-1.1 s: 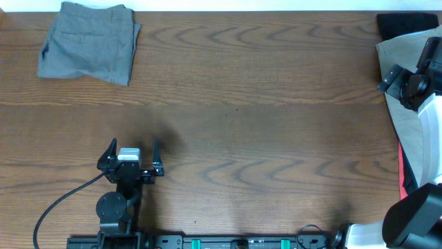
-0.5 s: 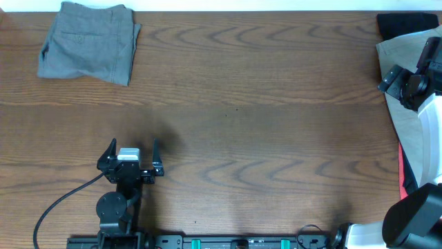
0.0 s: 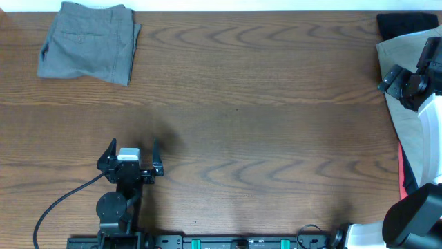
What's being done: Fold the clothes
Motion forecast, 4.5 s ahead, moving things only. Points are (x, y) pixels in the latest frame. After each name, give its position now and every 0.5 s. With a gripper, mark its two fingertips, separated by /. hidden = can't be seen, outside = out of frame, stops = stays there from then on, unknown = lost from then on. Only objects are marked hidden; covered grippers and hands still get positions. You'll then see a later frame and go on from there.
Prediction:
right gripper: (387, 77)/(416, 53) (401, 61)/(439, 50) (416, 114)/(441, 118) (386, 134)/(420, 144) (342, 132)/(384, 137) (326, 135)/(366, 135) (322, 137)/(361, 138) stops

